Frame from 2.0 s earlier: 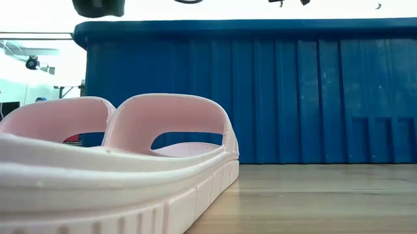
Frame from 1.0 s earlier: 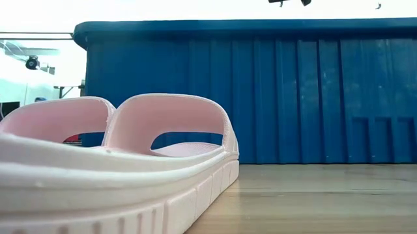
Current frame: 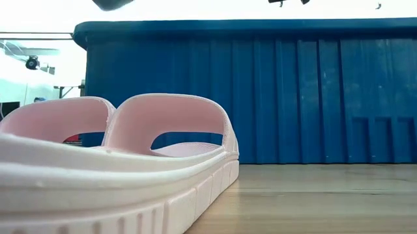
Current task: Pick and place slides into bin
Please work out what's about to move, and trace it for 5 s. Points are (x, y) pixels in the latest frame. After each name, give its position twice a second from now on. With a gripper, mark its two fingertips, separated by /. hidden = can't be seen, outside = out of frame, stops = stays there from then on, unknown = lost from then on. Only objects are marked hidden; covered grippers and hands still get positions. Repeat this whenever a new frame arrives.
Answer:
pink slide sandal: (51, 138) (53, 138) (56, 138) (56, 138) (53, 128) (82, 63) (115, 9) hidden hidden hidden hidden
left gripper: outside outside (64, 114)/(82, 112) (73, 120)/(86, 116) (74, 113)/(82, 109) outside outside outside outside outside (202, 55)/(205, 57)

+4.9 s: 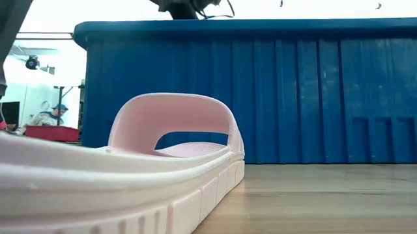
left gripper: (194, 43)/(198, 45) (219, 88)/(221, 88) (222, 110)/(224, 110) (219, 116)/(221, 116) (218, 116)/(219, 116) (217, 117)/(218, 117) (209, 118)/(214, 118) (210, 110)/(215, 112) (228, 90)/(225, 94) (235, 25)/(225, 38) outside

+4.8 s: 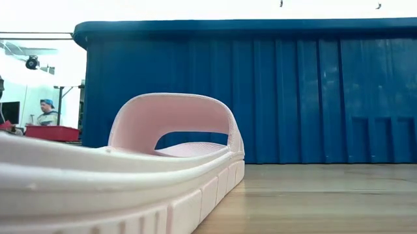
pink slide sandal: (123, 169) (123, 169) (123, 169) (123, 169) (123, 169) (121, 167) (119, 126) (158, 44) (207, 4) (215, 8) hidden
left gripper: outside outside outside outside (157, 112)/(179, 113) (174, 126)/(183, 120) (178, 99)/(183, 96) (177, 73)/(182, 73) outside outside outside

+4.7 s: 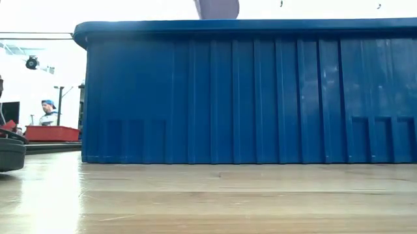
left gripper: outside outside outside (251, 86)/(249, 87) (249, 92)/(247, 93) (245, 98)/(244, 99) (242, 97)/(240, 99) (251, 81)/(245, 85) (234, 56)/(228, 64) (209, 23)/(204, 36) (163, 10)/(162, 6)

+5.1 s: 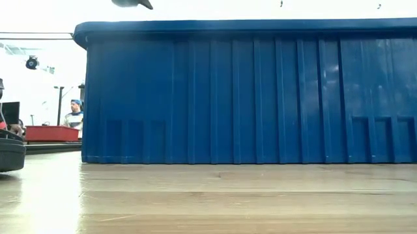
black slide sandal: (9, 155) (9, 155) (9, 155) (9, 155) (9, 155) (9, 155) (11, 155) (13, 155) (23, 157) (29, 157) (30, 164)
left gripper: (152, 8)/(152, 0) outside outside outside outside outside outside outside outside outside (2, 142)/(5, 138)

